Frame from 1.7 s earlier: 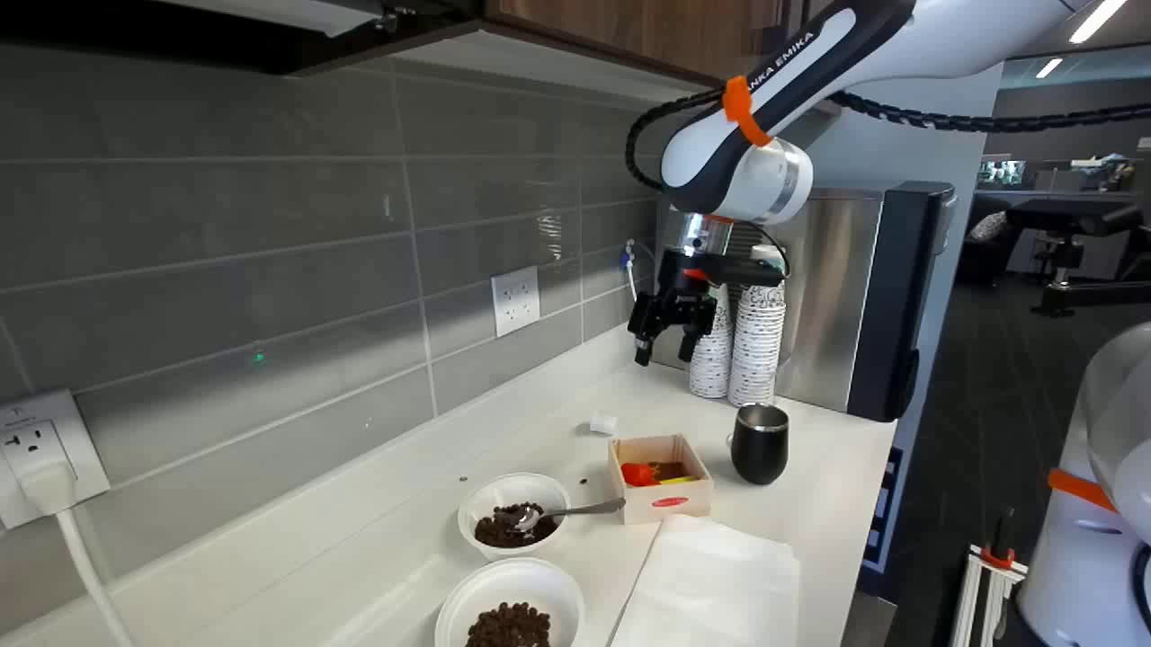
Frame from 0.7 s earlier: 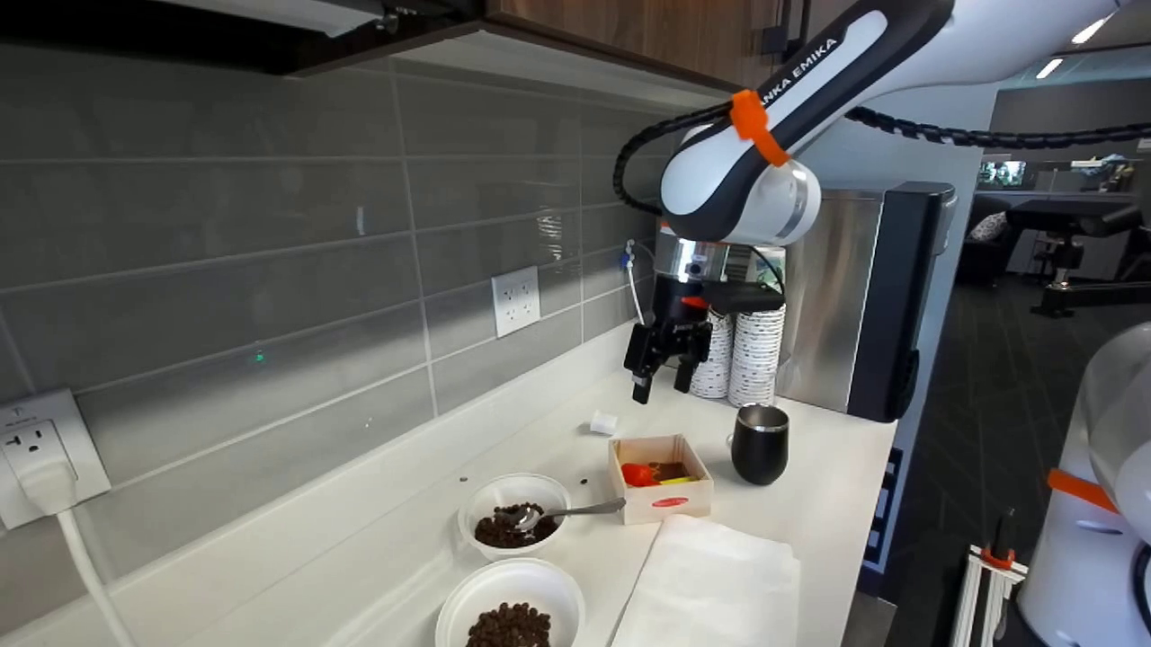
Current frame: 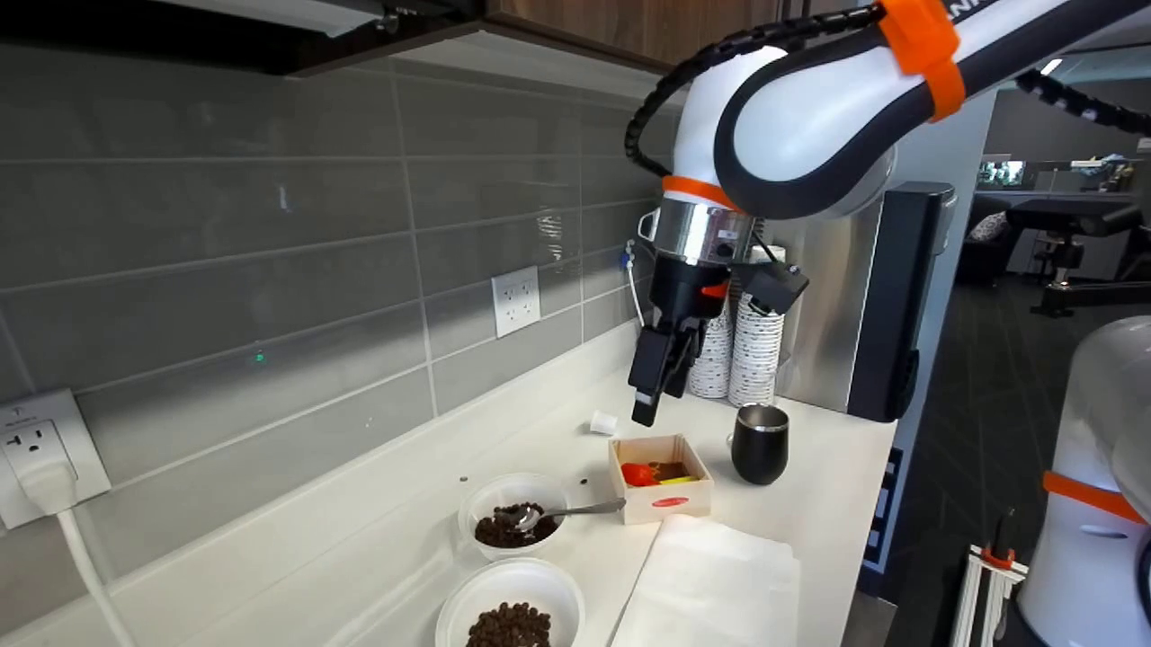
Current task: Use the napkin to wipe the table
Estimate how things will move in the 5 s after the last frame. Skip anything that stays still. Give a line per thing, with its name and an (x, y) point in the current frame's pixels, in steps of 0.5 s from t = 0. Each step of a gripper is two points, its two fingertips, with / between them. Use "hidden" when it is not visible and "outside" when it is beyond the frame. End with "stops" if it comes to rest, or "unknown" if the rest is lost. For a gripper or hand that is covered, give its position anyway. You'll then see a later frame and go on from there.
white paper napkin: (709, 597) (709, 597) (709, 597) (709, 597) (706, 603) (702, 614) (671, 641) (675, 645) (687, 623) (684, 585) (680, 598)
gripper: (672, 395)/(645, 422) (670, 439)/(645, 480) (696, 505)/(667, 560) (677, 551)/(639, 602) (701, 568)/(665, 614) (682, 578)/(666, 596) (633, 640)/(633, 640) outside (670, 617)/(670, 617) (655, 555)/(655, 555) (644, 574)/(644, 574)

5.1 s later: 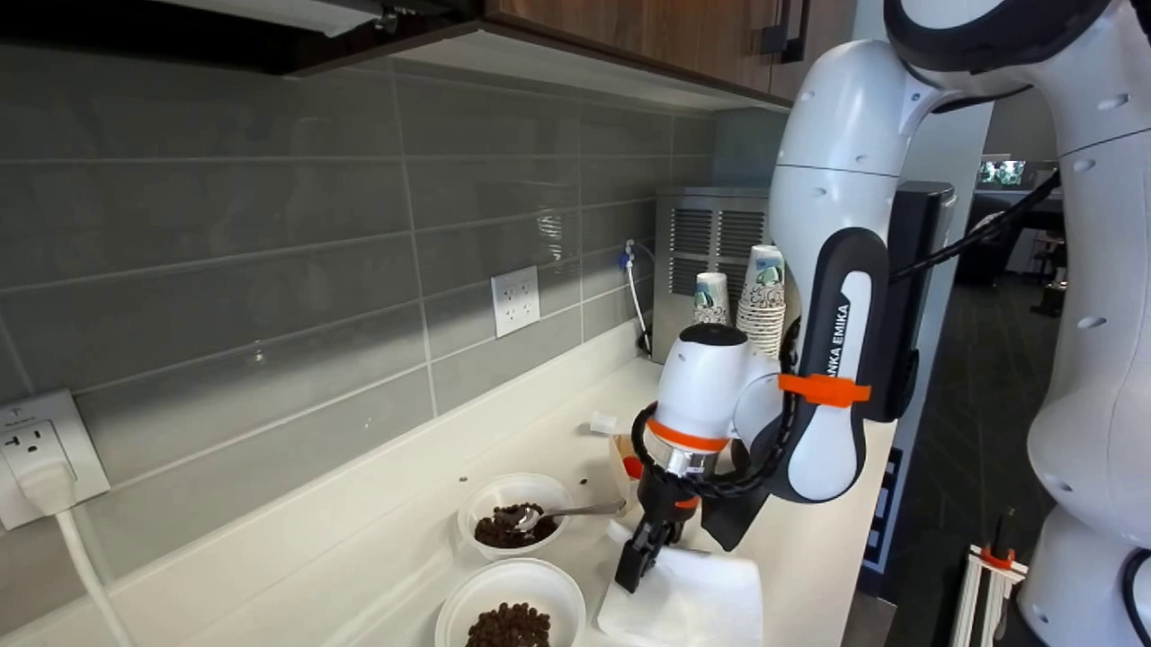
white paper napkin: (680, 600) (702, 641) (710, 632) (716, 597) (708, 632) (736, 645) (758, 645) (752, 645) (749, 644) (796, 645) (808, 612)
gripper: (643, 579)/(643, 579) (651, 620)/(651, 620) (666, 613)/(666, 613) (684, 562)/(684, 562) (669, 614)/(669, 614) outside outside (705, 598)/(705, 598) (690, 599)/(690, 599) outside (765, 585)/(765, 585)

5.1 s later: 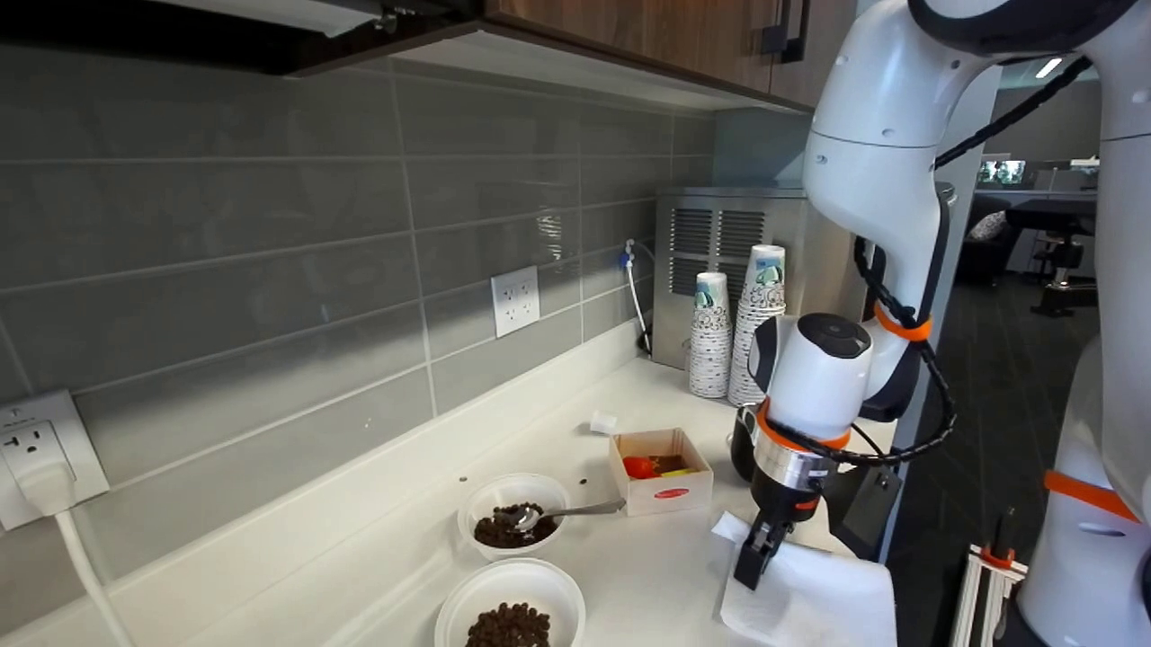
white paper napkin: (808, 600) (787, 616) (766, 633) (724, 619) (682, 613) (689, 645) (738, 645) (744, 645) (750, 645) (747, 641) (727, 625)
gripper: (758, 571)/(758, 571) (712, 566)/(712, 566) (715, 612)/(715, 612) (708, 590)/(708, 590) (637, 585)/(637, 585) (641, 636)/(641, 636) (683, 619)/(683, 619) (639, 629)/(639, 629) outside (699, 628)/(699, 628) (662, 599)/(662, 599)

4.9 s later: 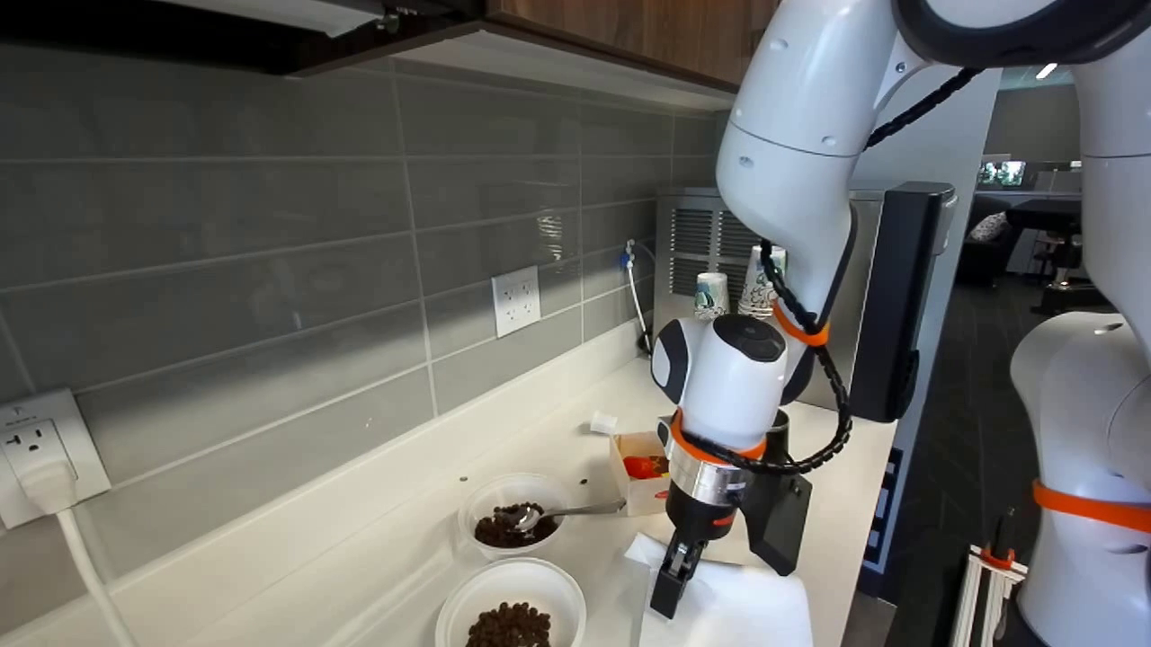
white paper napkin: (723, 620) (736, 638) (763, 616) (753, 590) (707, 614) (677, 641) (671, 644) (669, 645) (723, 645) (760, 626) (728, 613)
gripper: (675, 594)/(675, 594) (664, 636)/(664, 636) (724, 598)/(724, 598) (728, 557)/(728, 557) (663, 589)/(663, 589) (637, 641)/(637, 641) (648, 628)/(648, 628) (621, 628)/(621, 628) outside (716, 607)/(716, 607) (684, 593)/(684, 593)

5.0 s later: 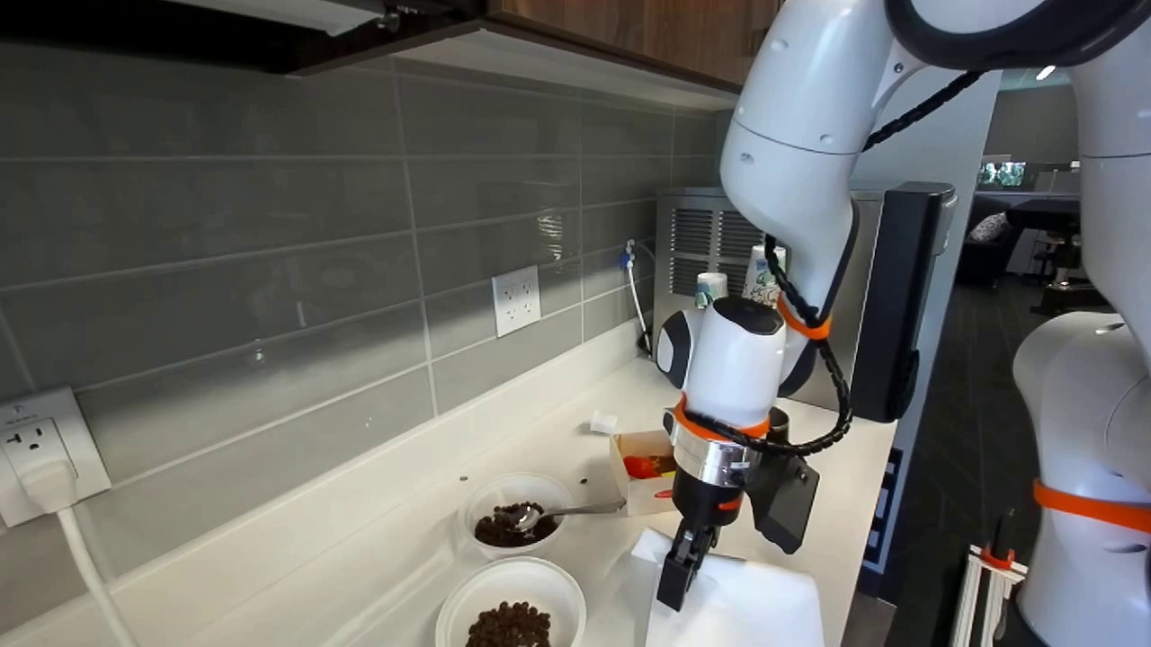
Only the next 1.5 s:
white paper napkin: (728, 613) (698, 618) (674, 604) (673, 602)
gripper: (684, 593)/(684, 593) (657, 590)/(656, 592) (655, 563)/(635, 590) (650, 513)/(625, 555)

